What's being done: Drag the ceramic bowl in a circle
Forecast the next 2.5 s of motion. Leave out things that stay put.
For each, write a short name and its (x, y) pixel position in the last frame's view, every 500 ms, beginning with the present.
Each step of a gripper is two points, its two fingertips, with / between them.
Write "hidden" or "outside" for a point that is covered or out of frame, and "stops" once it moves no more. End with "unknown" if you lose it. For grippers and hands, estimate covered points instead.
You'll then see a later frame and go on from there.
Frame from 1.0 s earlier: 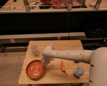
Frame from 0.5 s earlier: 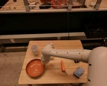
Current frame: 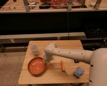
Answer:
orange ceramic bowl: (37, 66) (38, 66) (39, 67) (37, 68) (36, 69) (35, 70)
robot's right gripper: (45, 65)/(44, 65) (46, 65)/(45, 65) (48, 67)/(47, 67) (47, 68)/(46, 68) (45, 68)/(44, 68) (43, 68)/(43, 68)

